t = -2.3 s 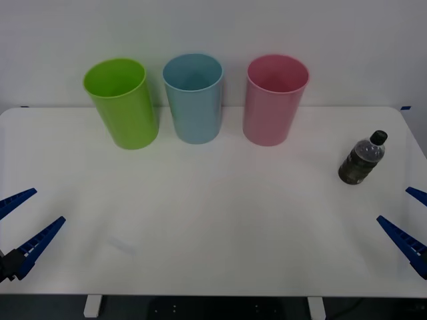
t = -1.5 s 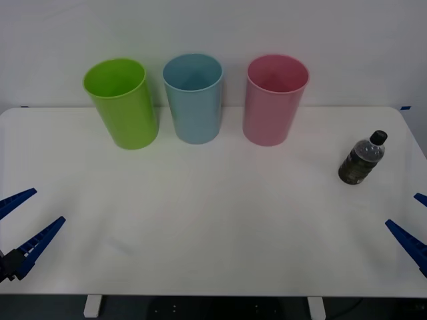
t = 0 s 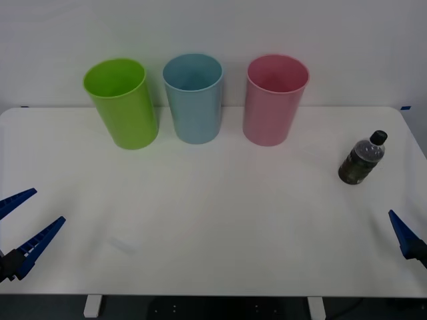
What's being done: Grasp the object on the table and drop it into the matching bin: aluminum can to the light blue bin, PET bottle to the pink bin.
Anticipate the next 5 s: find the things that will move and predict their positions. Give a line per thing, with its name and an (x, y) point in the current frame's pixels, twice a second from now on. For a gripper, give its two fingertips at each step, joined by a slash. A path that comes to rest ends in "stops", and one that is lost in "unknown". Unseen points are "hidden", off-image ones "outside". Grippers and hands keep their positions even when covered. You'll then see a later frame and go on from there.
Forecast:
PET bottle with black cap: (361, 159) (361, 159) (361, 159) (361, 159) (361, 159) (361, 159) (359, 159) (358, 157) (359, 152) (359, 145) (359, 120)
robot's right gripper: (395, 213)/outside (373, 197)/(413, 192) (357, 184)/(394, 180) (347, 174)/(384, 171) (341, 165)/(377, 162) (336, 157)/(370, 154) (337, 156)/(368, 153) (349, 154)/(357, 154) (349, 147)/(357, 146) (347, 141)/(354, 140) (344, 123)/(350, 122)

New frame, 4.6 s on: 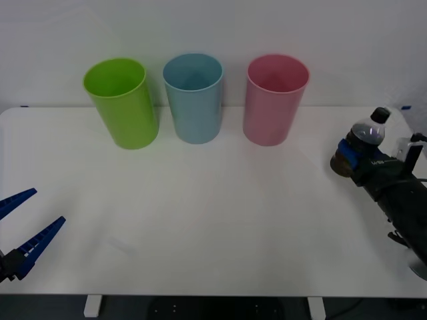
PET bottle with black cap: (358, 144) (359, 114) (360, 85) (354, 60) (331, 45) (309, 30) (290, 21) (286, 22) (274, 79) hidden hidden
robot's right gripper: (346, 139)/(353, 139) (344, 118)/(350, 117) (346, 88)/(351, 88) (336, 52)/(342, 51) (316, 26)/(322, 25) (293, 21)/(300, 20) (275, 23)/(283, 21) (272, 23)/(280, 22) (264, 25)/(292, 18) (270, 29)/(306, 20) (288, 52)/(325, 41)

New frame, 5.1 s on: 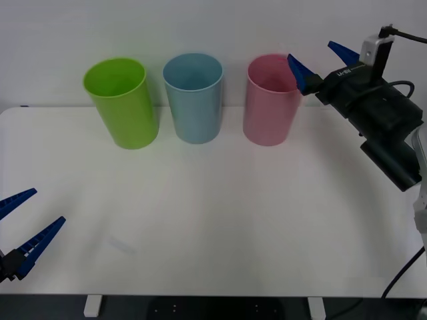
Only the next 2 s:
robot's right gripper: (292, 56)/(328, 45) (317, 88)/(355, 76) (339, 133)/(377, 115) (361, 179)/(401, 157) (378, 213)/(415, 190)

